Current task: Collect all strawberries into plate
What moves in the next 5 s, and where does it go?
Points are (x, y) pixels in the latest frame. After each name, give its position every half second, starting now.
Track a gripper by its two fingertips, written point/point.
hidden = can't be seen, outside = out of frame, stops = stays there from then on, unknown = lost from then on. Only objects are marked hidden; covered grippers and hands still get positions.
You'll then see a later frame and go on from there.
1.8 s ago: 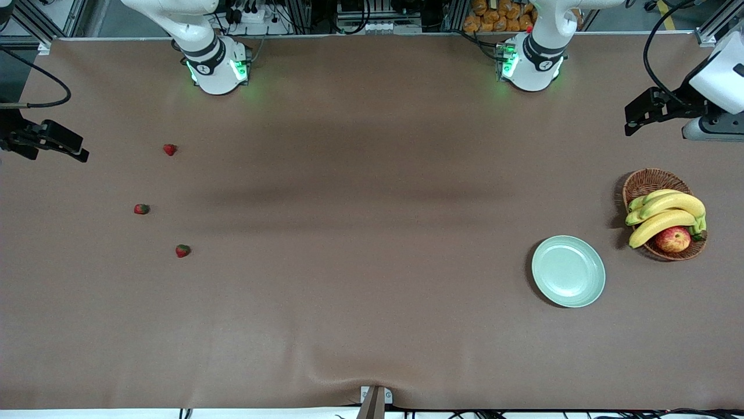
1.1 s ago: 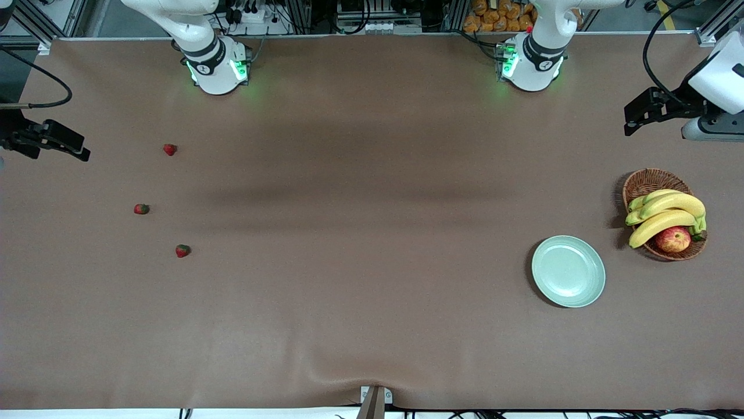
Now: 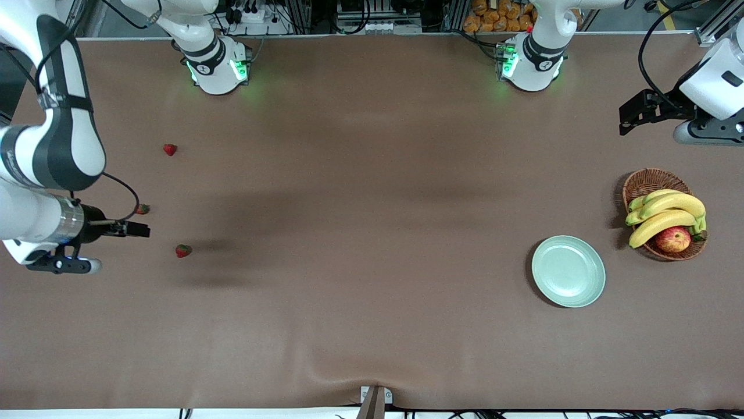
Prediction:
red strawberry: (183, 250) (183, 250) (183, 250) (183, 250) (200, 250) (230, 248) (259, 247) (319, 238) (377, 219) (394, 211) (395, 210)
robot's left gripper: (622, 132)/(673, 134) (620, 134)/(671, 136) (618, 135)/(669, 137) (618, 135)/(668, 138) (617, 135)/(667, 138) (612, 136)/(661, 139) (608, 137)/(657, 140) (602, 136)/(648, 141) (574, 149)/(617, 153) (564, 156)/(606, 159) (553, 162)/(594, 165)
robot's right gripper: (109, 230)/(145, 232) (142, 241)/(173, 244) (156, 245)/(185, 249) (174, 247)/(191, 249) (179, 249)/(188, 250) (186, 246)/(195, 249) (248, 240)/(256, 246) (319, 229)/(327, 237) (378, 210)/(385, 217) (394, 202)/(402, 210) (381, 202)/(400, 222)

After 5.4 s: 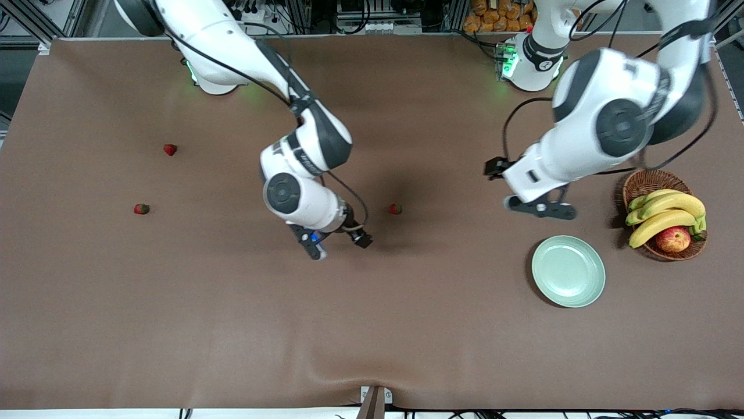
red strawberry: (395, 210) hidden hidden hidden hidden hidden hidden hidden hidden hidden (551, 283)
red strawberry: (142, 210) hidden hidden hidden (142, 210) (142, 210) (142, 210) (143, 210) (147, 210) (176, 212) (231, 213)
robot's left gripper: (489, 178)/(527, 184) (403, 202)/(437, 204) (375, 213)/(406, 210) (382, 216)/(411, 210) (381, 215)/(409, 210) (387, 212)/(399, 210) (424, 231)/(436, 226) (520, 269)/(531, 261) (554, 279)/(563, 270) (549, 285)/(571, 263) (509, 268)/(535, 250)
robot's right gripper: (347, 213)/(367, 238) (255, 218)/(279, 242) (194, 218)/(223, 234) (140, 208)/(170, 219) (114, 204)/(143, 210) (113, 202)/(140, 207) (125, 206)/(145, 209) (135, 209)/(145, 210) (134, 209)/(145, 210) (166, 209)/(176, 213) (230, 205)/(239, 211)

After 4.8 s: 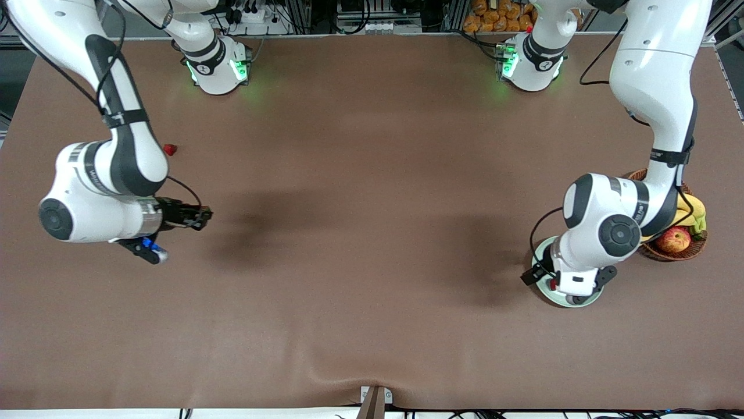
red strawberry: (203, 214) (262, 212) (320, 211) (368, 209) (378, 208) (379, 208) (379, 208) (379, 208) hidden hidden hidden
robot's left gripper: (529, 277)/(552, 257) (491, 262)/(517, 245) (466, 253)/(494, 238) (455, 250)/(484, 236) (448, 247)/(476, 234) (435, 242)/(463, 228) (413, 234)/(438, 217) (373, 215)/(394, 195) (367, 219)/(384, 197) (371, 216)/(380, 204) (385, 232)/(390, 224)
robot's right gripper: (198, 209)/(208, 214) (255, 201)/(263, 208) (318, 203)/(325, 211) (367, 200)/(373, 208) (376, 201)/(384, 212) (366, 201)/(381, 224) (302, 213)/(322, 236) (205, 219)/(229, 236) (144, 199)/(171, 209) (134, 171)/(159, 177) (152, 153)/(173, 158)

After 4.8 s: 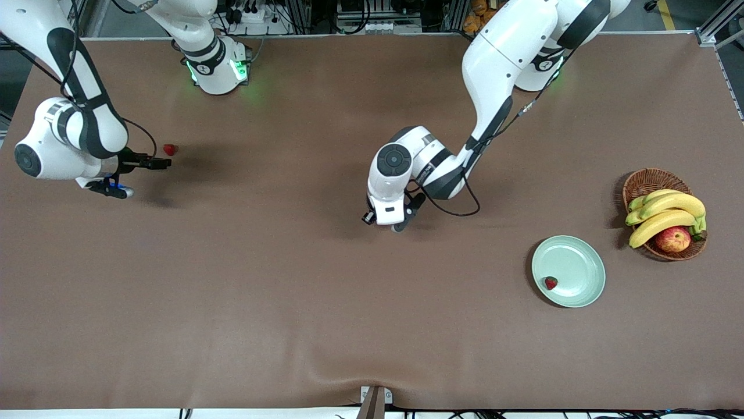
red strawberry: hidden hidden (573, 285) hidden hidden hidden (584, 258) stops
red strawberry: (170, 149) (170, 149) (170, 149) (170, 147) (170, 148) (175, 169) (227, 191) (295, 205) (338, 205) (380, 205) (390, 207)
robot's left gripper: (374, 218)/(379, 210) (455, 274)/(458, 264) (550, 294)/(551, 283) (582, 294)/(584, 276) (560, 297)/(566, 266) (517, 285)/(526, 255) (477, 273)/(490, 245) (465, 268)/(478, 240) (458, 266)/(471, 238) (451, 262)/(465, 235) (434, 249)/(450, 224)
robot's right gripper: (146, 157)/(169, 162) (155, 150)/(175, 154) (163, 148)/(175, 150) (167, 147)/(175, 149) (162, 148)/(169, 149) (167, 171)/(175, 173) (220, 191)/(227, 195) (296, 204)/(302, 211) (357, 203)/(363, 210) (389, 198)/(394, 205) (383, 195)/(396, 216)

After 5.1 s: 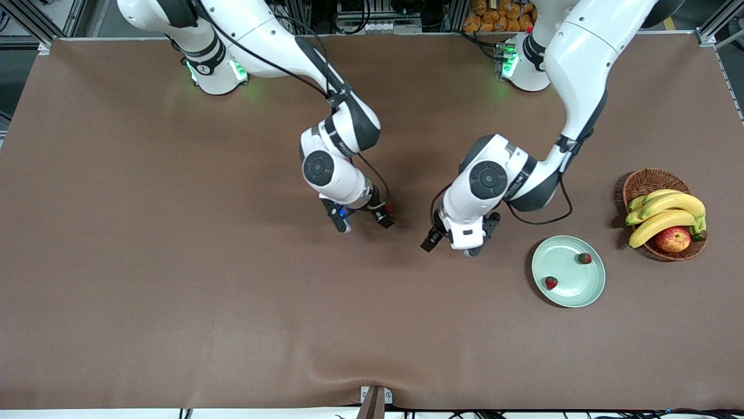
red strawberry: (389, 207) (389, 207) hidden hidden hidden hidden hidden hidden (574, 268) (566, 246) (571, 252)
robot's left gripper: (427, 245)/(444, 219) (412, 234)/(431, 210) (387, 218)/(412, 203) (375, 214)/(401, 202) (377, 212)/(396, 204) (383, 217)/(392, 212) (490, 275)/(495, 265) (559, 281)/(560, 270) (575, 278)/(577, 265) (584, 286)/(593, 256) (600, 249)/(626, 225)
robot's right gripper: (376, 196)/(391, 219) (321, 209)/(340, 233) (255, 220)/(276, 243) (186, 211)/(212, 230) (113, 189)/(147, 197) (94, 155)/(129, 161) (80, 140)/(116, 148) (46, 145)/(87, 154) (35, 146)/(79, 153) (36, 146)/(81, 153) (36, 139)/(81, 146)

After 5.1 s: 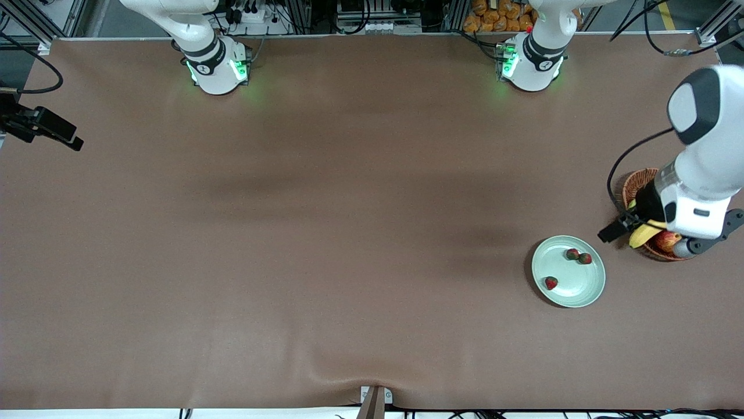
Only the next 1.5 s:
robot's left gripper: (603, 237)/(633, 217) (607, 180)/(650, 174) (613, 135)/(661, 139) (600, 129)/(649, 132)

